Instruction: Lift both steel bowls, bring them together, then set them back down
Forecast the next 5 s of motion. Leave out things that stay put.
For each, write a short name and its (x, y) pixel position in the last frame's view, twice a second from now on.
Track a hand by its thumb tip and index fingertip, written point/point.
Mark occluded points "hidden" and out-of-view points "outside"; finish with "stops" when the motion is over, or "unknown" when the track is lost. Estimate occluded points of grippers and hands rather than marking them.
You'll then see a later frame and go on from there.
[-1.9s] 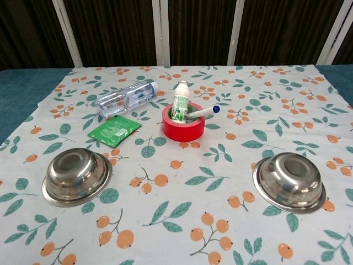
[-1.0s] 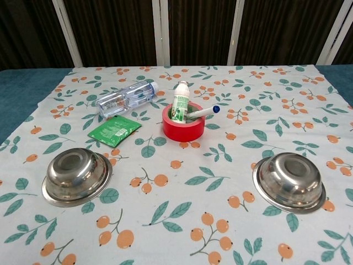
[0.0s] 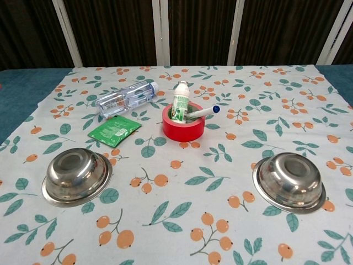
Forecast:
steel bowl: (77, 177) (77, 177) (77, 177) (77, 177) (78, 177) (78, 175) (69, 154) (31, 89) (28, 81) (23, 74) (19, 71)
steel bowl: (290, 183) (290, 183) (290, 183) (290, 183) (290, 183) (290, 183) (290, 183) (290, 183) (290, 183) (292, 185) (296, 187)
left robot hand: outside (17, 183)/(65, 116) (46, 191)/(89, 131) (59, 198)/(100, 140) (65, 201)/(104, 145) (70, 201)/(106, 147) (61, 180)/(95, 125) (19, 119)/(55, 55) (15, 113)/(51, 45) (9, 107)/(45, 37) (4, 104)/(40, 35)
right robot hand: outside outside outside outside outside outside outside outside (312, 209)/(278, 155) (300, 215)/(269, 163) (293, 214)/(264, 165)

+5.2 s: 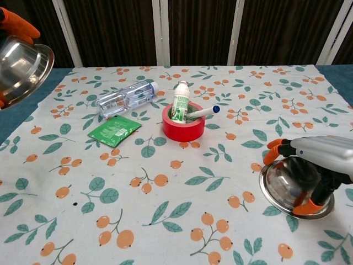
steel bowl: (18, 71) (20, 72) (20, 71) (18, 69) (23, 57) (23, 41) (30, 33) (45, 30) (62, 34) (77, 37) (93, 44)
steel bowl: (297, 188) (301, 191) (301, 192) (297, 188) (295, 157) (299, 99) (293, 60) (282, 37) (258, 34) (231, 37) (208, 41)
left robot hand: (3, 104)/(39, 35) (6, 106)/(42, 36) (6, 104)/(41, 35) (5, 102)/(40, 32) (13, 93)/(44, 15) (23, 81)/(44, 2) (37, 74)/(48, 0) (58, 68)/(59, 0) (76, 73)/(75, 0) (94, 79)/(89, 0) (111, 90)/(105, 0)
right robot hand: (294, 211)/(265, 162) (301, 213)/(273, 166) (301, 214)/(273, 168) (297, 210)/(269, 163) (295, 177)/(270, 130) (294, 110)/(274, 67) (292, 58)/(274, 26) (288, 22)/(272, 4) (259, 16)/(248, 0) (226, 15)/(222, 0) (199, 15)/(196, 0)

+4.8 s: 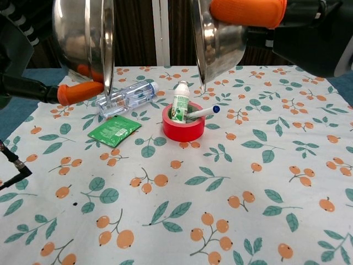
steel bowl: (85, 42) (105, 46) (116, 51) (81, 38) (72, 31) (118, 41) (167, 45) (161, 44) (100, 36) (58, 40) (40, 87)
steel bowl: (218, 38) (194, 45) (163, 60) (210, 49) (244, 39) (237, 41) (231, 46) (246, 42) (278, 47) (300, 90) (311, 146)
left robot hand: (103, 87)/(98, 0) (124, 95)/(116, 0) (138, 96)/(127, 0) (101, 79)/(93, 0) (89, 75)/(83, 0) (136, 90)/(126, 0) (189, 90)/(175, 0) (183, 95)/(173, 0) (116, 85)/(118, 0) (59, 88)/(86, 3) (31, 123)/(73, 55)
right robot hand: (211, 8)/(207, 0) (181, 25)/(179, 0) (148, 55)/(158, 4) (207, 36)/(209, 1) (252, 17)/(244, 0) (242, 16)/(237, 0) (230, 25)/(229, 0) (251, 18)/(245, 0) (281, 39)/(264, 8) (299, 100)/(275, 55) (316, 156)/(279, 118)

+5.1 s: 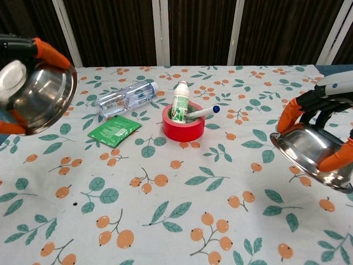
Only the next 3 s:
steel bowl: (36, 97) (23, 144) (32, 151) (36, 165) (44, 177) stops
steel bowl: (313, 157) (304, 144) (308, 155) (317, 165) (308, 185) stops
left robot hand: (25, 130)/(70, 66) (2, 173)/(55, 116) (16, 178)/(65, 125) (19, 184)/(70, 134) (24, 185)/(76, 131) (13, 148)/(63, 82) outside
right robot hand: (319, 167)/(280, 130) (308, 161)/(276, 118) (312, 175)/(279, 131) (319, 184)/(287, 144) (312, 194)/(278, 153) (313, 163)/(282, 115) outside

